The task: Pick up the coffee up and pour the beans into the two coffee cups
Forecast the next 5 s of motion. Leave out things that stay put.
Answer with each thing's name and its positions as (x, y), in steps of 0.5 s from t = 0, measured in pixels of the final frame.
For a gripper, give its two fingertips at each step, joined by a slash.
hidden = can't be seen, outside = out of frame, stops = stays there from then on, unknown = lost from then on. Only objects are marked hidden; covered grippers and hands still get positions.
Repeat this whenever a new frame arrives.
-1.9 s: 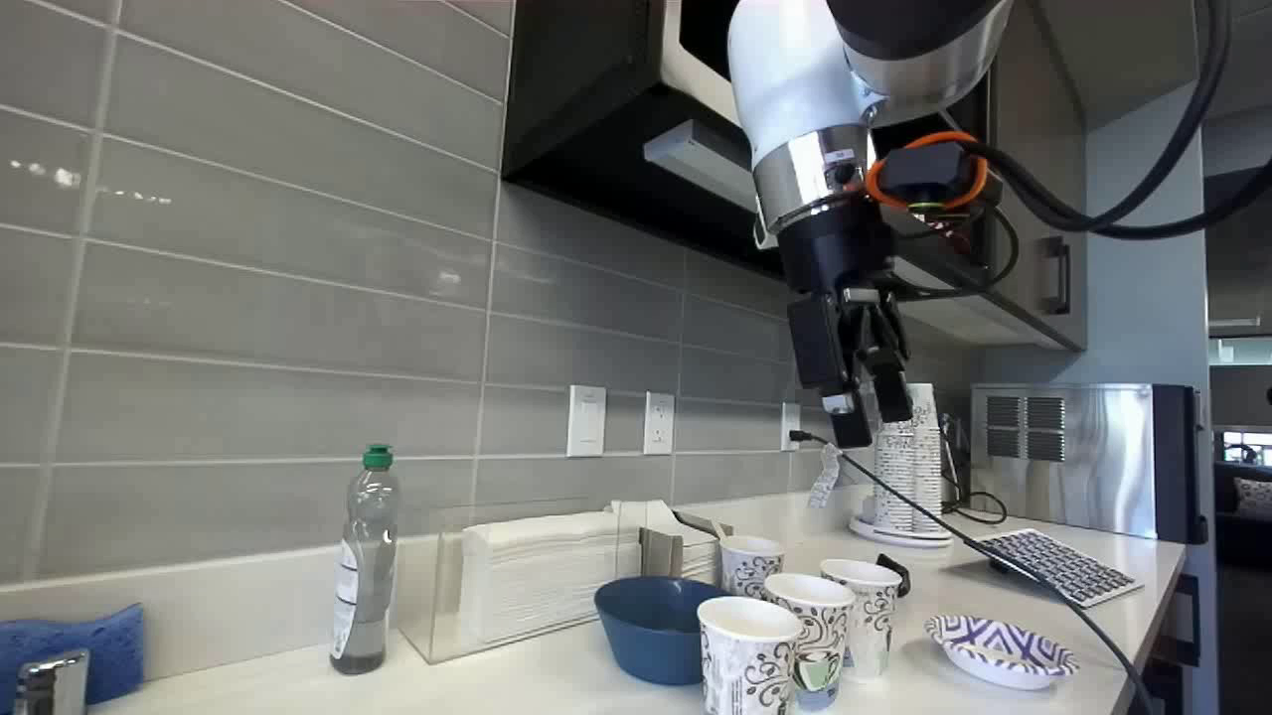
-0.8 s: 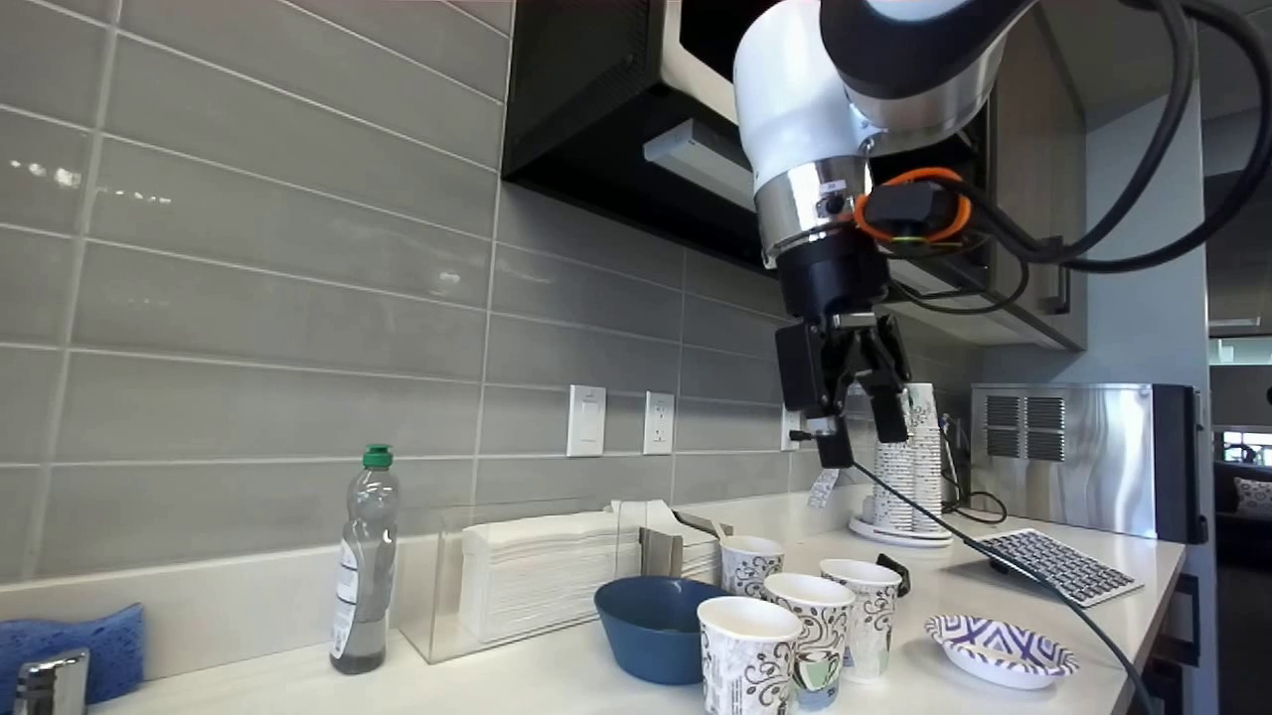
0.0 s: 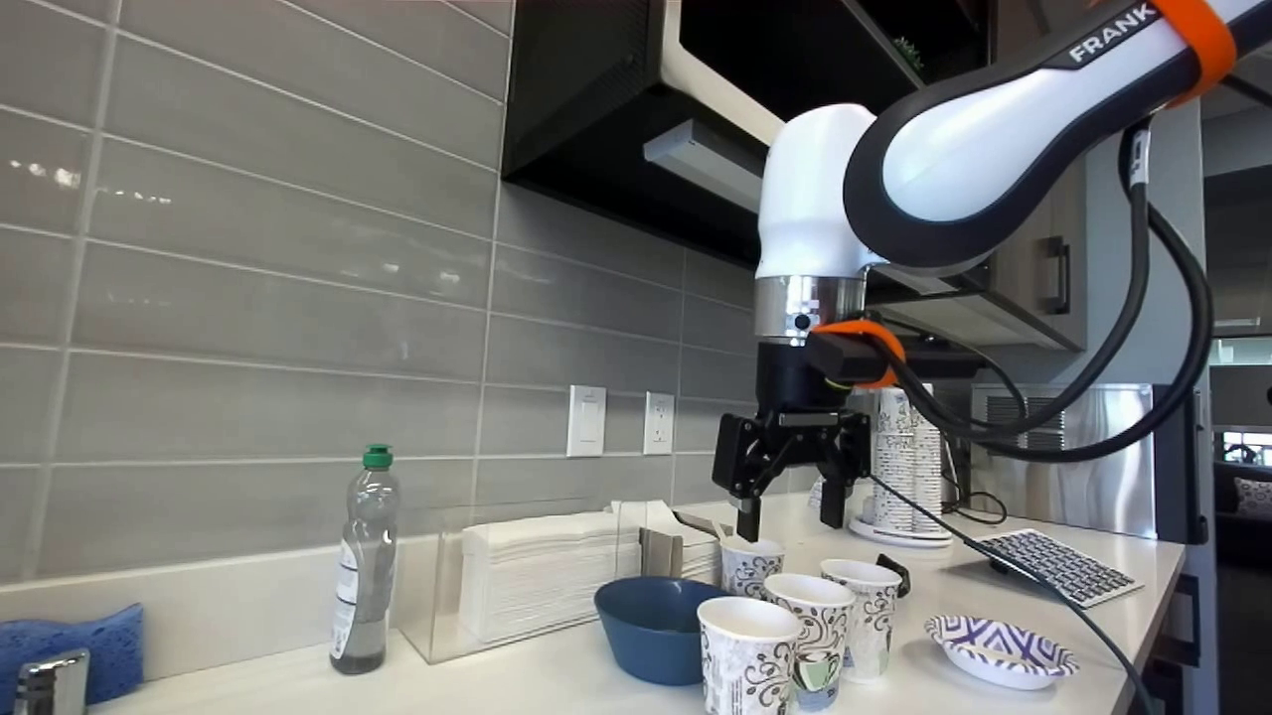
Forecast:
patterned paper coffee cup: (747, 677) (747, 677) (747, 677) (747, 677) (747, 677) (747, 677) (746, 677) (742, 666) (740, 588) (774, 507) (790, 470)
gripper: (828, 524)/(751, 537) (831, 532)/(751, 542) (833, 573)/(750, 579) (836, 599)/(748, 598) (832, 601)/(744, 594) (809, 618)/(759, 613) (790, 623)/(786, 623) (788, 617)/(785, 617) (780, 522)/(777, 521) (830, 412)/(827, 411) (831, 413)/(828, 412)

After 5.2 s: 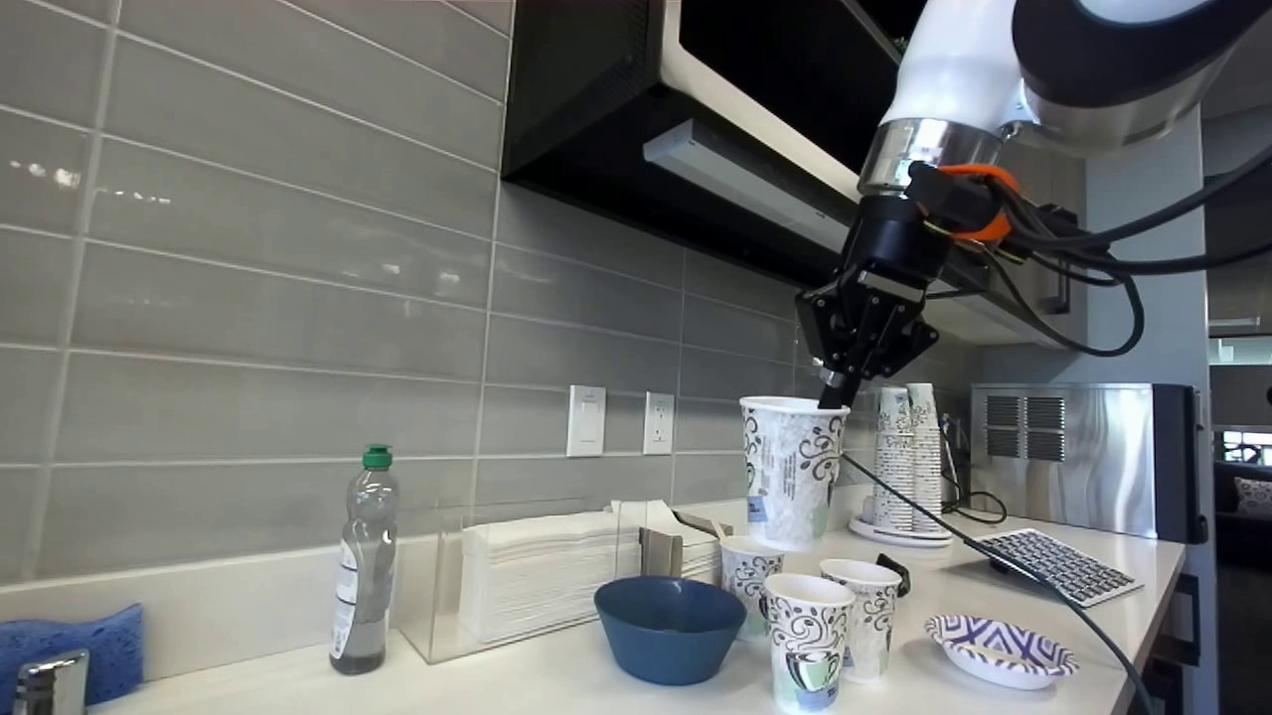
patterned paper coffee cup: (791, 471) (840, 471) (841, 467) (839, 463) (850, 467) (857, 472) (847, 477) (859, 487) (872, 498) (863, 498) (854, 503)
gripper: (833, 414)/(830, 413) (868, 403)/(865, 403) (849, 393)/(847, 394) (844, 396)/(842, 398) (855, 389)/(854, 390) (855, 416)/(853, 418) (841, 419)/(840, 421) (850, 431)/(849, 433) (855, 441)/(853, 443) (838, 444)/(836, 446) (827, 455)/(825, 457)

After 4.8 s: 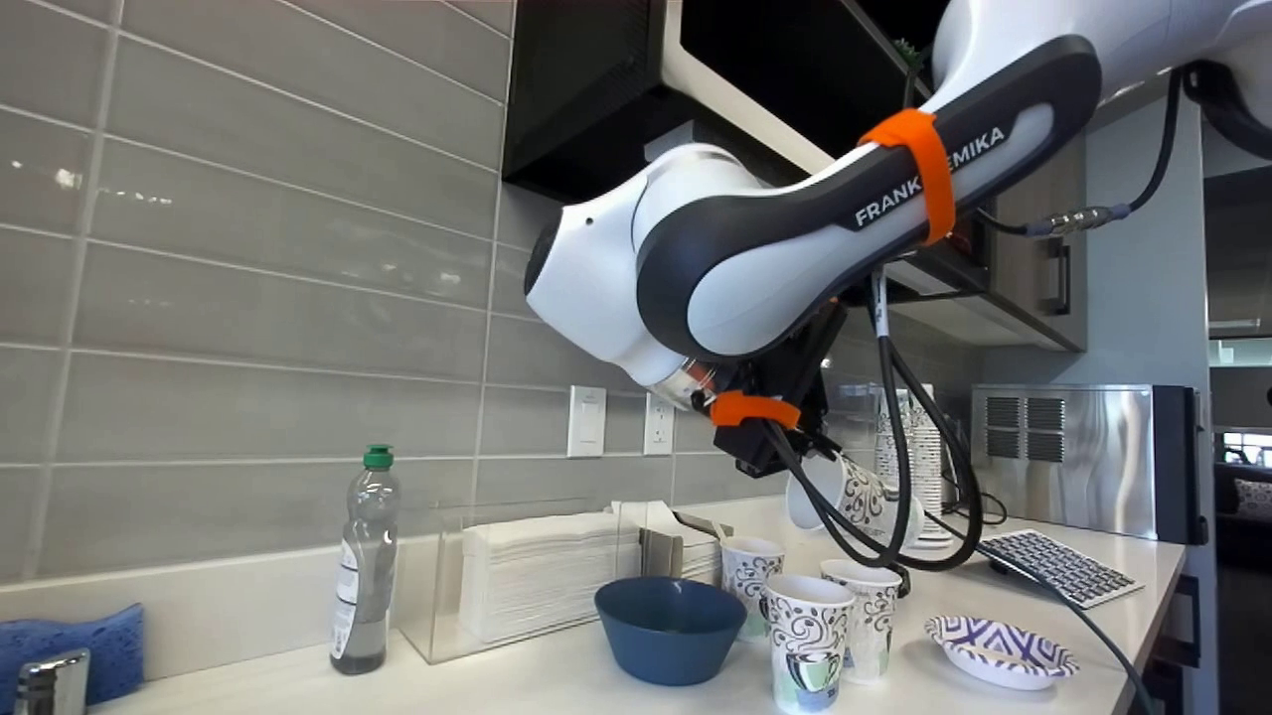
patterned paper coffee cup: (857, 500) (850, 506) (847, 502) (848, 494) (850, 489) (853, 489) (854, 485) (855, 480) (845, 479) stops
gripper: (830, 449)/(829, 451) (822, 461)/(821, 463) (829, 454)/(828, 456) (825, 436)/(824, 439) (817, 445)/(817, 447) (817, 447)/(817, 450) (816, 445)/(816, 448) (817, 444)/(817, 447) (806, 441)/(806, 444) stops

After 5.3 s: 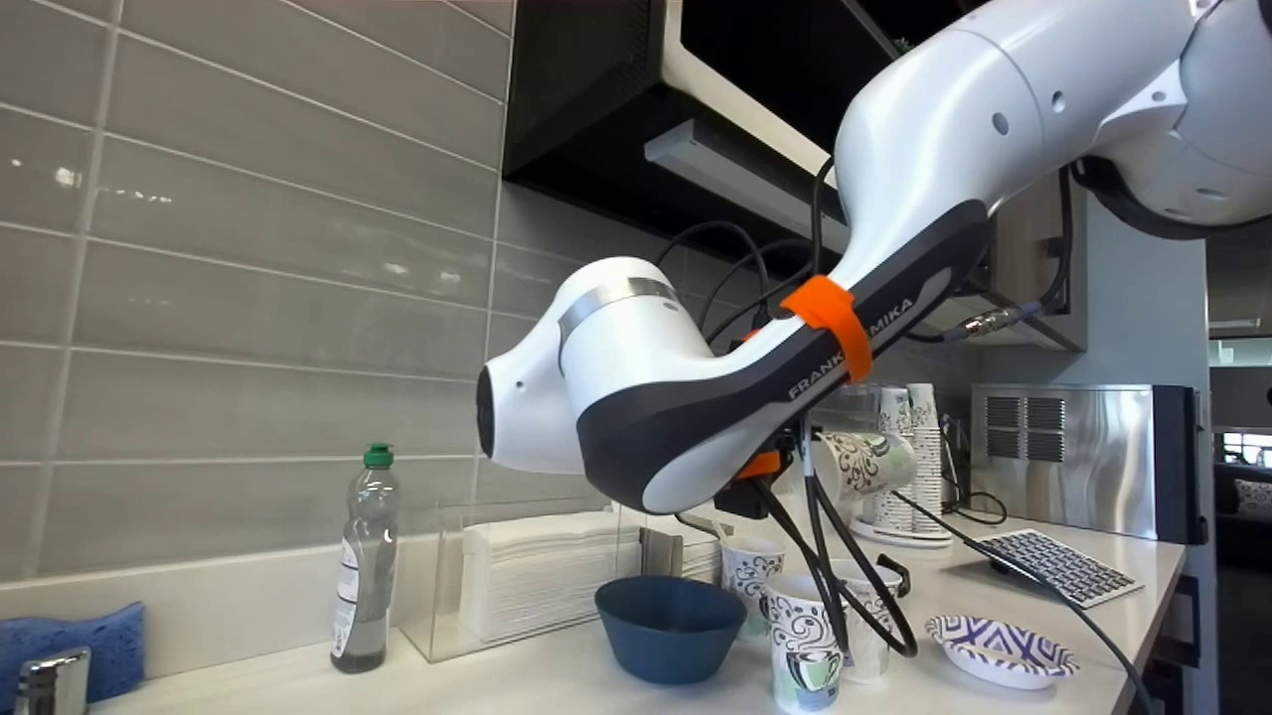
patterned paper coffee cup: (853, 467) (889, 457) (906, 465) (906, 466) (901, 481) (902, 483) (898, 481) (894, 480) (890, 475) (891, 470) (959, 461)
gripper: (813, 430)/(812, 433) (848, 416)/(848, 418) (870, 423)/(869, 425) (868, 425)/(867, 428) (864, 444)/(864, 446) (863, 447)/(863, 449) (857, 446)/(857, 448) (849, 447)/(849, 449) (841, 443)/(841, 446) (838, 438)/(838, 441) (899, 418)/(899, 420)

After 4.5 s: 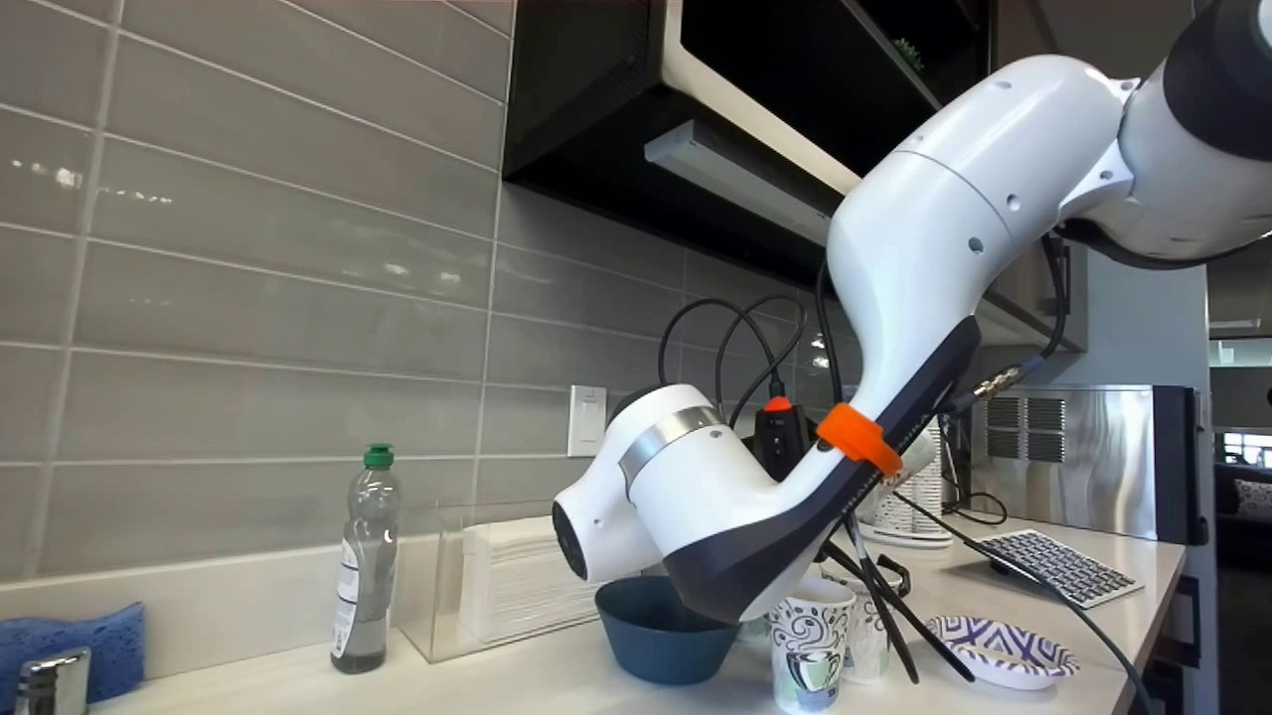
patterned paper coffee cup: (886, 471) (954, 461) (1019, 480) (1043, 522) (1037, 552) (1025, 569) (1013, 587) (986, 603) (950, 618) (944, 634) (910, 647)
gripper: (836, 440)/(836, 442) (893, 418)/(894, 421) (977, 428)/(976, 431) (1022, 469)/(1019, 471) (1031, 478)/(1028, 481) (1010, 527)/(1008, 529) (1026, 532)/(1023, 534) (965, 533)/(963, 535) (949, 548)/(948, 549) (944, 562)/(943, 564) (912, 573)/(910, 574)

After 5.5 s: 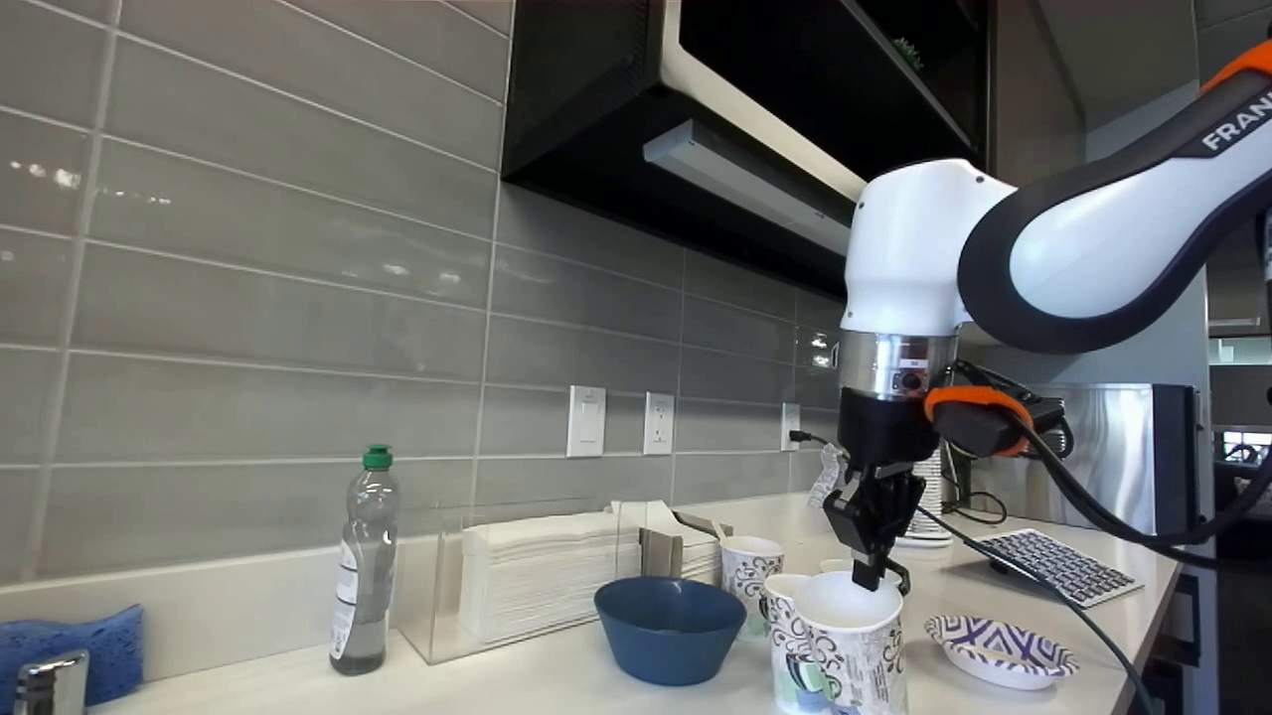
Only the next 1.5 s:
patterned paper coffee cup: (853, 653) (846, 670) (839, 686) (835, 697)
gripper: (868, 582)/(866, 583) (870, 603)/(868, 604) (851, 613)/(849, 614) (872, 603)/(847, 620)

